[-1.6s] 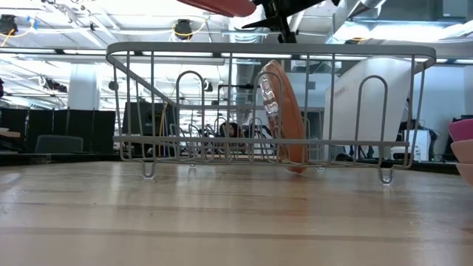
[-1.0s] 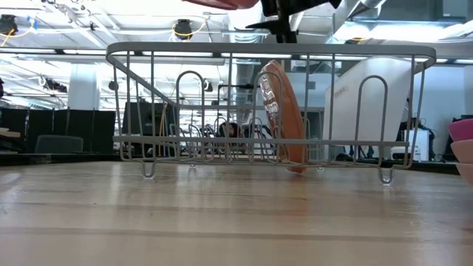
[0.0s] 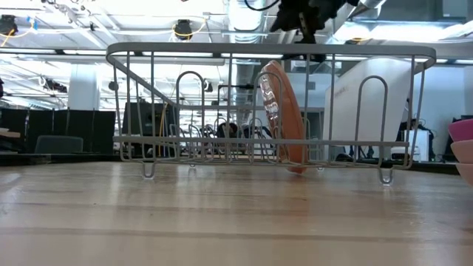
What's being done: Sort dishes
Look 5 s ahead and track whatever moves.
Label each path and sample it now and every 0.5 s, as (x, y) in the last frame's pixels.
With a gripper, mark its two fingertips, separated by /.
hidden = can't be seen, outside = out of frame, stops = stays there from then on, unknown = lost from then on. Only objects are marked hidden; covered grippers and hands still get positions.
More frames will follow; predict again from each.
robot's left gripper: outside outside outside outside outside outside outside outside (213, 5)/(213, 5) (213, 4)/(214, 4) (213, 4)/(216, 2)
robot's right gripper: (270, 29)/(280, 57) (295, 28)/(307, 55) outside/(332, 14) outside/(354, 14) outside outside outside/(301, 9) (282, 4)/(287, 17) (282, 14)/(283, 16) (282, 14)/(283, 16) (283, 19)/(284, 21)

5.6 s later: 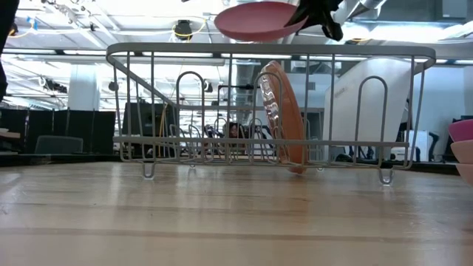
pink plate: (261, 21) (261, 16) (261, 11) hidden hidden hidden hidden hidden hidden hidden hidden
robot's right gripper: (286, 29)/(287, 31) (286, 28)/(287, 30) (284, 16)/(285, 18) outside outside outside outside outside outside outside outside

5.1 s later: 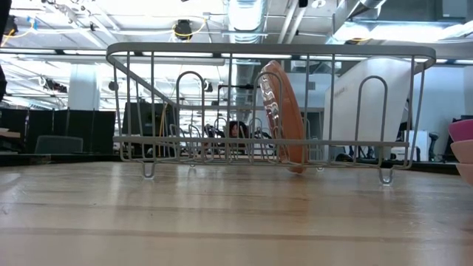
pink plate: hidden hidden hidden hidden hidden hidden (205, 0) (208, 0) (220, 2) (237, 9) (238, 26)
robot's left gripper: outside outside outside outside outside outside outside outside (206, 10)/outside (181, 60)/(190, 50) (173, 85)/(182, 76)
robot's right gripper: outside outside (306, 8)/(314, 34) outside outside outside outside outside outside outside outside

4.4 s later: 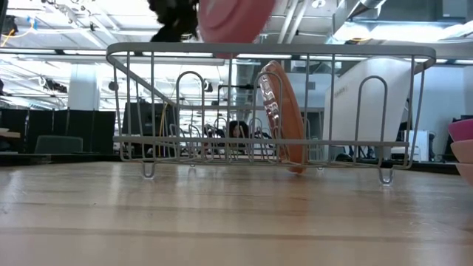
pink plate: (237, 6) (238, 22) (246, 41) (244, 52) (239, 61) (241, 70) (248, 80) (256, 86) stops
grey wire dish rack: (269, 109) (269, 109) (269, 109) (269, 109) (269, 109) (269, 109) (275, 109) (287, 109) (290, 109) (290, 109) (284, 109)
orange plate: (285, 117) (285, 117) (285, 117) (285, 117) (285, 117) (285, 117) (289, 117) (299, 117) (302, 117) (302, 117) (297, 117)
white utensil holder: (368, 103) (368, 103) (368, 103) (368, 103) (368, 103) (368, 103) (372, 103) (382, 103) (384, 103) (384, 103) (378, 104)
robot's left gripper: (189, 52)/(198, 40) (172, 83)/(181, 74) (175, 84)/(184, 75) (176, 84)/(185, 74) (173, 84)/(181, 74) (173, 84)/(181, 75) (173, 84)/(181, 75) (170, 87)/(178, 78) (162, 85)/(170, 75) (172, 98)/(183, 90) (165, 105)/(176, 100)
robot's right gripper: outside outside (238, 1)/(238, 1) (234, 17)/(234, 17) (229, 25)/(229, 25) (229, 26)/(229, 26) (231, 36)/(232, 36) (239, 43)/(239, 44) (240, 44)/(240, 44) (240, 44)/(240, 44) (237, 38)/(237, 38)

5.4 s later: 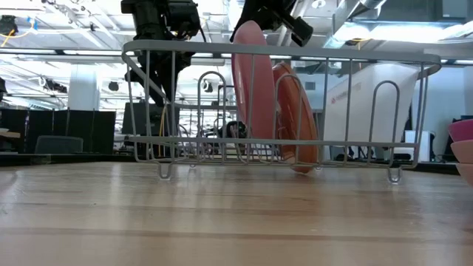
pink plate: (254, 87) (255, 82) (252, 85) (254, 95) (258, 100) (256, 108) (251, 112) stops
grey wire dish rack: (278, 109) (266, 109) (261, 109) (261, 109) (261, 109) (260, 108) (256, 107) stops
orange plate: (293, 117) (282, 119) (278, 119) stops
white utensil holder: (370, 106) (349, 110) (339, 112) stops
robot's left gripper: (160, 106)/(170, 102) (146, 106)/(155, 104) (144, 106)/(151, 104) (142, 105)/(150, 104) (142, 105)/(149, 104) (141, 105)/(148, 104) (146, 94)/(153, 92) (136, 92)/(141, 89) (139, 80)/(144, 77) (140, 76)/(148, 73) (141, 76)/(147, 73)
robot's right gripper: (234, 40)/(235, 41) (236, 38)/(236, 38) (235, 43)/(236, 44) (246, 57)/(246, 57) (246, 63)/(247, 63) (243, 69)/(247, 72) (235, 50)/(248, 62) (229, 39)/(247, 58) (233, 24)/(250, 45) (265, 23)/(279, 43) (283, 16)/(292, 37)

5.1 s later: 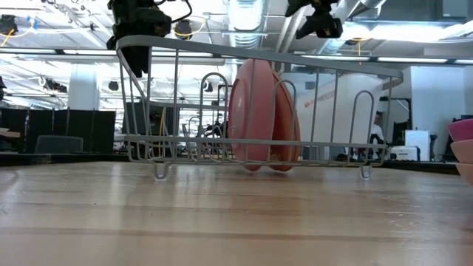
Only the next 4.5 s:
robot's left gripper: (141, 76)/(148, 73) (152, 62)/(159, 58) (190, 36)/(199, 27) (203, 35)/(210, 24) (206, 34)/(213, 21) (208, 29)/(212, 15) (208, 18)/(212, 2) (211, 6)/outside stops
robot's right gripper: (287, 17)/(296, 38) (303, 14)/(312, 33) (338, 14)/(349, 31) outside outside outside outside outside outside outside

